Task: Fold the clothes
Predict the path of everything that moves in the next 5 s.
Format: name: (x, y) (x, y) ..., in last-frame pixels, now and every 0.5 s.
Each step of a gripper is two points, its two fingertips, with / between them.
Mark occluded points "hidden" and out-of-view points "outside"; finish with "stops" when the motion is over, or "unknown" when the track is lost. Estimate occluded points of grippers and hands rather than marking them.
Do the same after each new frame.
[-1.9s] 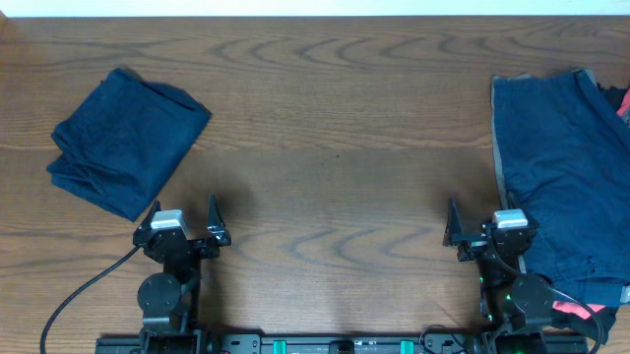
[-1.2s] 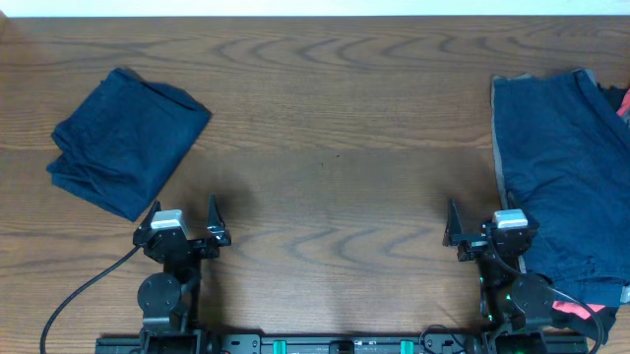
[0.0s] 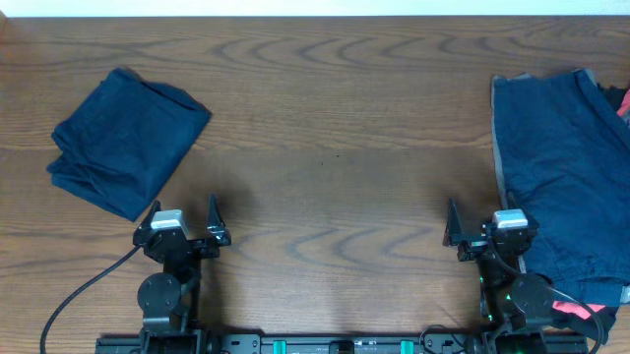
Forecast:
robot's left gripper: (161, 203)/(212, 196) (161, 203)/(212, 197) (161, 203)/(212, 197) (165, 203)/(215, 197) (165, 206)/(216, 199) (174, 205)/(225, 198) (179, 207)/(229, 202) stops
robot's right gripper: (451, 199)/(506, 194) (451, 199)/(507, 194) (451, 199)/(507, 194) (451, 199)/(504, 195) (470, 192)/(527, 196) (461, 190)/(514, 194) (512, 230)/(556, 254) (521, 239)/(551, 255) (521, 241)/(549, 256) (535, 244)/(535, 244) (542, 225)/(542, 225)

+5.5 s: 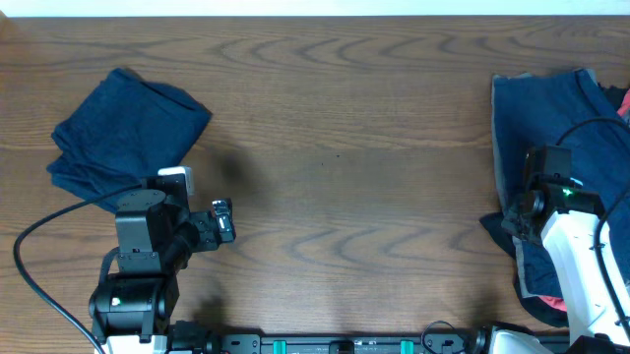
navy blue shorts: (573, 183) (573, 183) (573, 183) (573, 183) (573, 183) (573, 183) (539, 176) (486, 171) (430, 169) (419, 169) (415, 170)
robot's left gripper: (179, 207)/(229, 202) (179, 207)/(229, 202) (179, 207)/(229, 202) (179, 207)/(229, 202) (179, 207)/(229, 202) (179, 207)/(229, 202) (179, 206)/(229, 200) (179, 206)/(229, 200) (184, 205)/(231, 194) (236, 216)/(271, 197) (281, 207)/(312, 196)
robot's right gripper: (537, 232)/(539, 232) (524, 225)/(546, 236) (525, 238)/(527, 239) (522, 236)/(530, 240) (525, 237)/(528, 239) (528, 235)/(528, 235) (481, 164)/(481, 164) (326, 152)/(326, 152) (312, 172)/(356, 156) (446, 164)/(498, 176) (462, 170)/(515, 187)

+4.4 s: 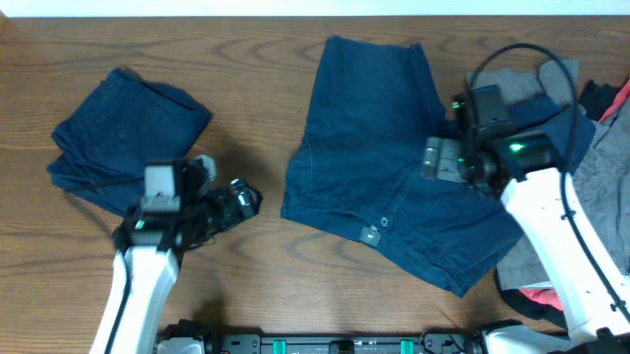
navy blue shorts: (419, 169) (419, 169) (398, 175) (348, 162) (315, 153) (315, 153) (315, 153) (315, 153) (316, 156) stops
grey garment: (553, 175) (553, 175) (553, 175) (553, 175) (553, 175) (563, 174) (569, 175) stops
robot's left gripper: (224, 215)/(261, 196) (275, 212)/(309, 199) (274, 216)/(275, 216) (178, 160)/(221, 138) (256, 228)/(300, 219) (264, 257)/(308, 248) (260, 269)/(304, 254) (259, 292)/(296, 265) (285, 275)/(301, 263) (282, 285)/(292, 277) (280, 287)/(291, 279)
robot's right gripper: (432, 161)/(485, 170) (462, 170)/(515, 186) (477, 174)/(521, 190) (509, 188)/(509, 188) (496, 237)/(496, 237) (553, 244)/(553, 244) (489, 193)/(514, 214) (477, 196)/(501, 214) (472, 197)/(497, 220) (459, 198)/(488, 221) (455, 207)/(471, 222)

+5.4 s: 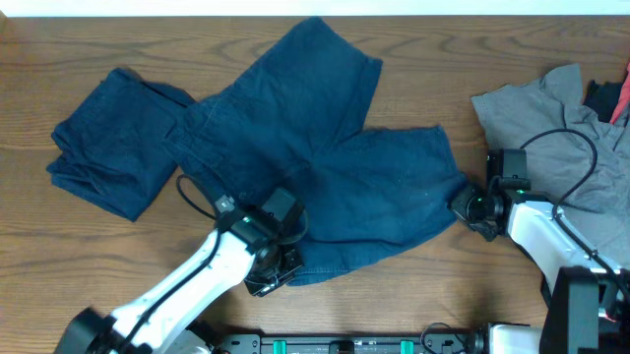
navy blue shorts: (313, 161) (322, 163) (333, 160) (327, 146) (308, 151) (293, 155) (293, 155) (293, 155) (291, 165) (288, 175) (285, 185)
robot's left gripper: (285, 281)/(286, 280) (297, 269)/(298, 269) (302, 256)/(303, 255) (253, 201)/(254, 201) (204, 179)/(205, 178) (181, 189)/(208, 157) (180, 226)/(211, 190) (193, 225)/(220, 190) (217, 216)/(218, 215) (209, 219)/(210, 218) (207, 218)/(208, 217)
robot's right gripper: (461, 212)/(461, 212) (511, 191)/(511, 191) (536, 138)/(536, 138) (457, 69)/(457, 69) (394, 59)/(394, 59) (354, 57)/(395, 56) (359, 103)/(400, 104) (374, 121)/(410, 120) (396, 132)/(431, 132) (381, 105)/(385, 105) (309, 170)/(309, 170)

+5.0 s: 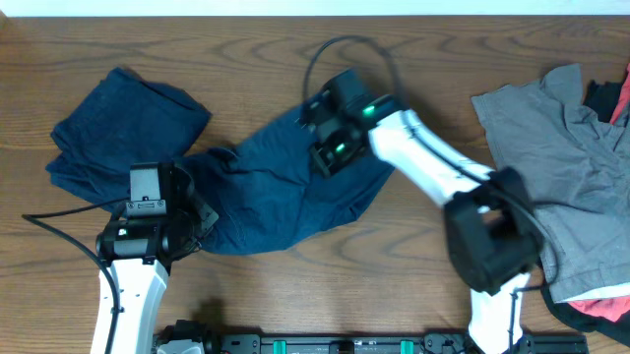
navy blue shorts: (285, 185) (280, 206) (284, 209) (289, 201) (297, 201) (310, 204) (322, 208) (324, 211) (322, 214) (321, 216) (334, 195)
robot's left gripper: (207, 218)/(208, 217) (198, 188)/(199, 187) (200, 198)/(201, 198) (204, 192)/(205, 192) (263, 177)/(264, 176) (320, 176)/(321, 175) (332, 182)/(344, 178) (285, 154)/(310, 147) (262, 157)/(285, 150) (251, 206)/(275, 200) (268, 227)/(293, 218)
robot's right gripper: (309, 170)/(309, 170) (261, 233)/(261, 233) (341, 187)/(346, 185) (389, 198)/(393, 197) (382, 199)/(386, 198) (375, 205)/(379, 203) (379, 209)/(382, 208) (405, 137)/(409, 137) (346, 197)/(348, 196) (357, 250)/(360, 249) (388, 170)/(397, 169)

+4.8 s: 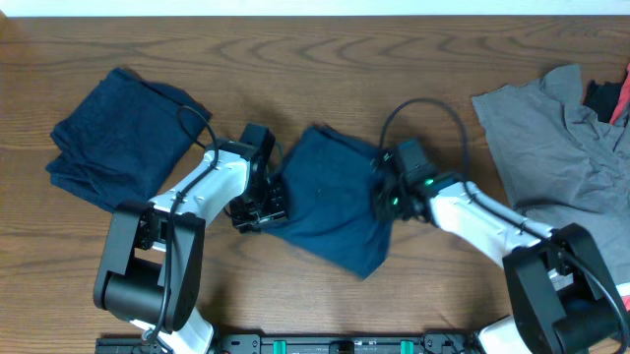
navy blue shorts: (331, 199) (339, 189) (339, 189) (344, 191) (323, 172) (264, 120) (220, 121) (175, 123) (140, 124) stops
robot's left gripper: (263, 230)/(285, 223) (269, 166)/(310, 162) (268, 145)/(302, 144) (286, 161)/(314, 158) (313, 175)/(314, 175) (225, 101)/(226, 100) (105, 99)/(106, 98) (76, 138)/(114, 109) (63, 142)/(100, 105) (188, 133)/(235, 120) (198, 224)/(249, 219)
robot's right gripper: (376, 200)/(385, 199) (382, 157)/(396, 155) (379, 171)/(400, 168) (379, 171)/(400, 169) (380, 173)/(400, 170) (408, 178)/(425, 177) (414, 184)/(431, 183) (414, 185)/(431, 184) (399, 176)/(425, 176) (391, 152)/(432, 164) (417, 205)/(461, 223)

